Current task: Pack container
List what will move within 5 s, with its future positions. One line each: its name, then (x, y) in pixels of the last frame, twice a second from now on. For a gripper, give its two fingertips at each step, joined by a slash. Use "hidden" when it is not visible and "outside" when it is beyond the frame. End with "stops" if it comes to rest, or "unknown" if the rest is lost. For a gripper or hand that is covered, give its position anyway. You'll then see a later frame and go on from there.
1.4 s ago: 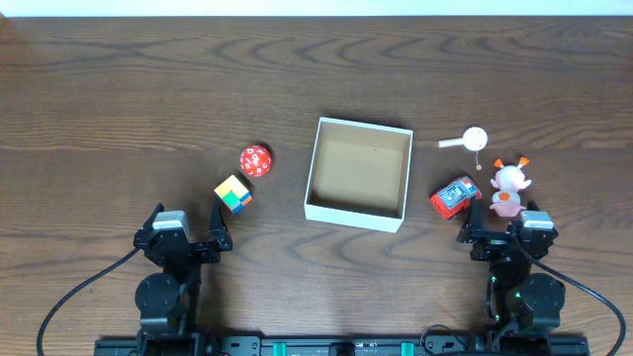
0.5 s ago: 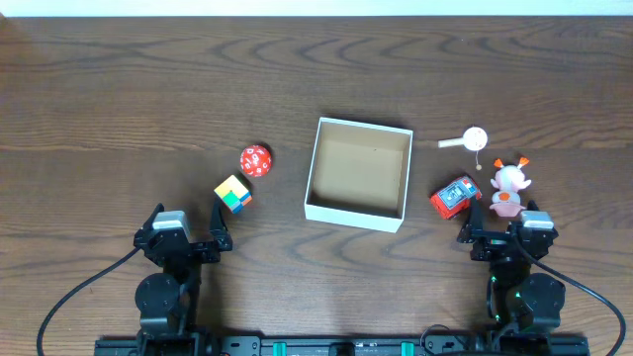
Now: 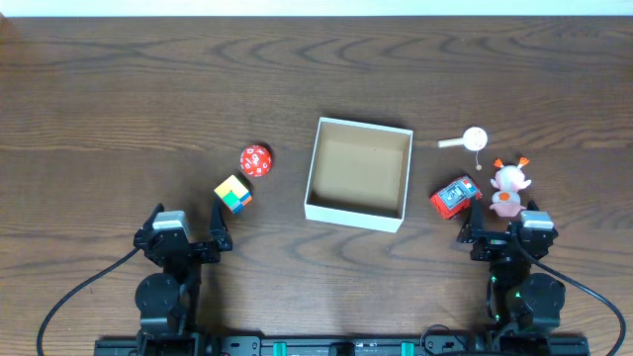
robot's left gripper: (164, 206)/(215, 200) (164, 206)/(215, 200) (164, 206)/(215, 200) (164, 206)/(215, 200) (165, 206)/(216, 200) (159, 207)/(208, 196) (150, 137)/(205, 116) (188, 153)/(238, 139) (197, 190)/(240, 165) (203, 204)/(241, 175) (206, 200)/(242, 170)

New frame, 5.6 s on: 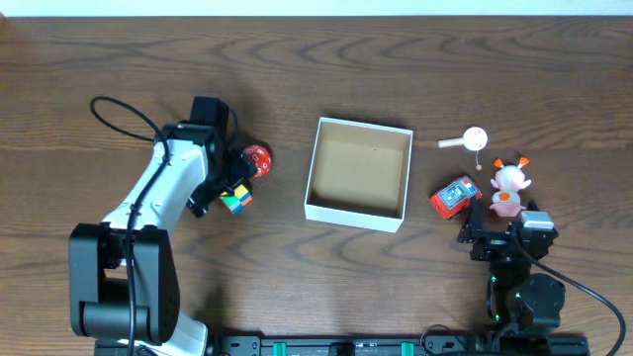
multicoloured puzzle cube: (233, 194) (233, 194) (232, 197) (234, 204) hidden hidden hidden hidden hidden hidden (342, 154)
robot's left gripper: (207, 208)/(243, 179) (208, 204)/(243, 175) (210, 210)/(242, 183) (224, 207)/(240, 193) (214, 189)/(233, 175) (256, 115)/(280, 109) (314, 119)/(338, 126) (327, 141)/(349, 149) (335, 145)/(356, 153) (333, 140)/(354, 147) (326, 142)/(357, 152)

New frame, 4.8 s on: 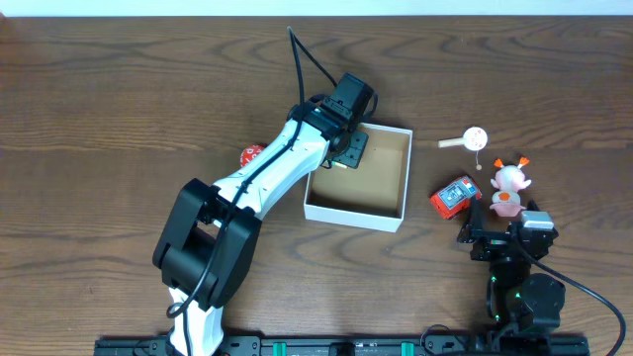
multicoloured puzzle cube: (342, 153) (342, 156) (342, 158) (342, 160) (342, 160) (342, 160) hidden hidden (320, 153) stops
robot's left gripper: (330, 143)/(356, 152) (323, 135)/(354, 146) (341, 100)/(350, 103) (353, 117)/(354, 117) (373, 151)/(374, 152) (363, 170)/(364, 170) (351, 162)/(352, 162) (338, 152)/(338, 152) (337, 145)/(337, 145) (245, 66)/(269, 68) (153, 82)/(206, 66)

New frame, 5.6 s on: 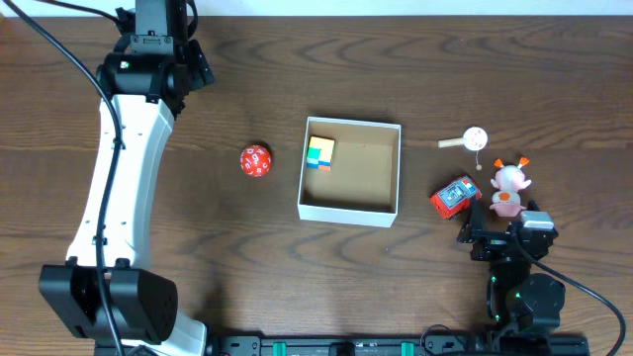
robot's right gripper: (474, 197)/(528, 202) (474, 197)/(528, 202) (474, 197)/(528, 202) (481, 195)/(537, 200) (462, 155)/(517, 146) (442, 127)/(489, 120) (479, 127)/(519, 161) (461, 163)/(495, 202) (455, 166)/(484, 206) (451, 170)/(478, 209) (453, 179)/(472, 206)

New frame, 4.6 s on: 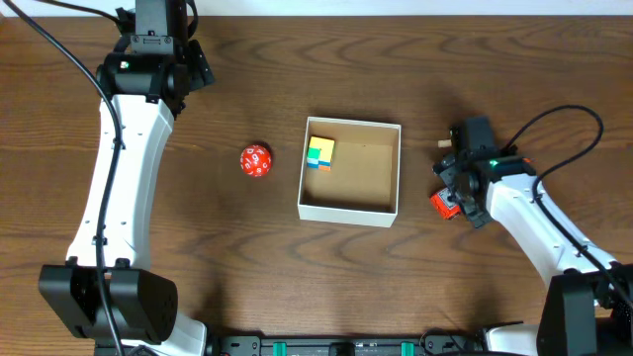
red toy truck: (456, 197) (454, 194) (452, 191) (451, 183) (451, 154) (417, 117) (382, 112) (376, 130) (368, 145) stops
robot's right gripper: (452, 174)/(476, 210) (454, 180)/(471, 205) (457, 176)/(469, 192) (451, 175)/(464, 189) (444, 139)/(463, 145) (407, 107)/(427, 103) (369, 117)/(387, 105) (365, 132)/(379, 115) (360, 154)/(368, 137) (352, 157)/(358, 140) (366, 152)/(372, 135)

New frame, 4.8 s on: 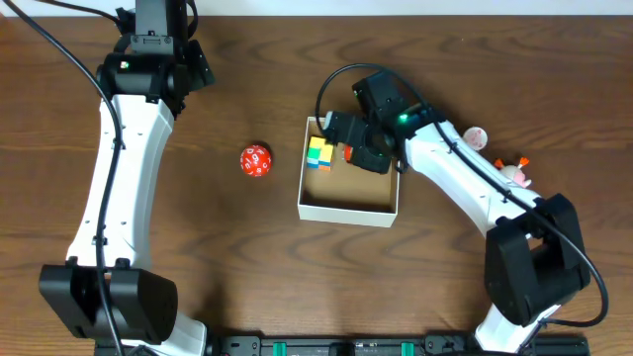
white open cardboard box: (350, 171) (355, 167) (358, 163) stops
pink and white duck figurine: (509, 188) (509, 188) (509, 188) (509, 188) (509, 188) (509, 188) (509, 188) (509, 188) (505, 187) (497, 177) (449, 119)
robot's right gripper: (360, 156)/(365, 139) (365, 148)/(372, 129) (360, 151)/(367, 125) (354, 145)/(368, 111) (430, 102)/(476, 86) (513, 145)/(570, 153) (490, 184)/(542, 193) (476, 199)/(523, 209) (489, 186)/(510, 190) (497, 185)/(497, 185) (445, 106)/(445, 106)

